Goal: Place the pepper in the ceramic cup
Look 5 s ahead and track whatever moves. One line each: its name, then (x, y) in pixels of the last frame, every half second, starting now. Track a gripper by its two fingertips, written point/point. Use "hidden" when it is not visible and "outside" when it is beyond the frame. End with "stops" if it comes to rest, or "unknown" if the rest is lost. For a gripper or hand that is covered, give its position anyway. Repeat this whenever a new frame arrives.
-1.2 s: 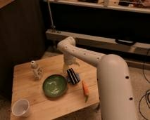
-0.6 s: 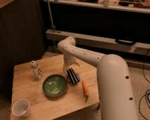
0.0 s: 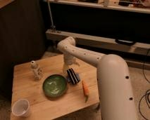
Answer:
orange carrot-like pepper: (86, 90) (86, 90) (86, 90) (86, 90) (86, 90) (86, 90) (86, 90) (86, 90) (86, 90) (87, 89) (83, 81)
robot's right gripper: (77, 67)/(65, 73) (77, 67)/(65, 73) (82, 68)/(69, 73) (92, 73)/(78, 76) (90, 77)/(77, 82) (92, 80)/(79, 85) (90, 80)/(77, 86) (87, 82)/(79, 86) (84, 83)/(83, 84) (84, 82)/(83, 83) (78, 74)/(77, 74)

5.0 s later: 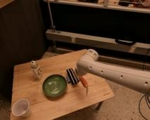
orange carrot-like pepper: (83, 81) (67, 74) (52, 75) (40, 80) (33, 84) (31, 85) (23, 87) (6, 91) (12, 95) (13, 100) (12, 103)
robot's right gripper: (78, 74)/(77, 74) (62, 67)/(61, 68) (43, 70)/(42, 71) (28, 79)/(28, 79) (23, 82)/(23, 83) (23, 82)/(23, 84) (9, 87)/(9, 88) outside (4, 94)/(4, 96) (2, 99)/(2, 100) (3, 103)/(4, 104)

